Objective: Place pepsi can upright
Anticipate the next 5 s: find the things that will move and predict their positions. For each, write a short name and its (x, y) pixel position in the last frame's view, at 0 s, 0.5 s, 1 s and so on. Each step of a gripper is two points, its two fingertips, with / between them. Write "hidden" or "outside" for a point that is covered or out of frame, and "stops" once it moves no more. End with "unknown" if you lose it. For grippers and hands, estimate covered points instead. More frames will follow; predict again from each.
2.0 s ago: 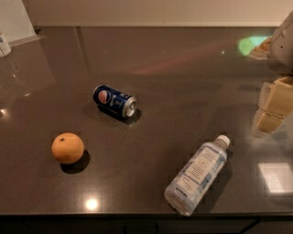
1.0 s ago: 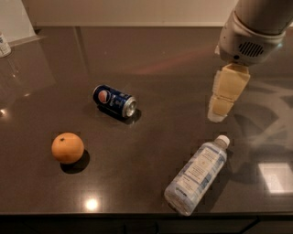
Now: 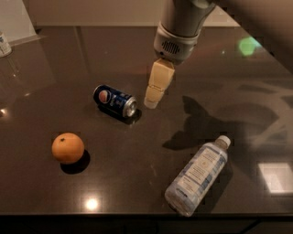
blue Pepsi can: (115, 101) (115, 101) (115, 101) (115, 101) (115, 101) (115, 102) (119, 98) (121, 92) (124, 82) (130, 71) (136, 67)
robot gripper: (150, 106)/(168, 53) (128, 105)/(152, 60) (112, 107)/(142, 66) (100, 110)/(134, 72) (97, 112)/(131, 77) (99, 112)/(130, 81) (107, 107)/(125, 90) (109, 100)/(126, 84) (114, 88)/(129, 72) (120, 77)/(133, 63) (126, 72)/(136, 57)

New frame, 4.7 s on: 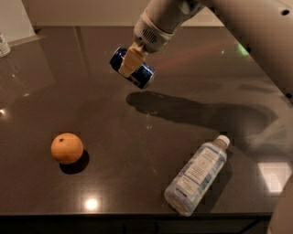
blue Pepsi can: (132, 68) (138, 66) (142, 67) (145, 70) (148, 73) (150, 76) (149, 77) (149, 78) (149, 80) (150, 82) (151, 84)
robot gripper: (122, 75)/(134, 60) (128, 71)/(137, 56) (133, 71)/(139, 56) (137, 72)/(143, 59) (140, 75)/(146, 62) (143, 79)/(149, 65) (143, 81)/(149, 67) (142, 83)/(149, 69) (143, 85)/(149, 70) (144, 86)/(150, 72) (144, 88)/(151, 73)

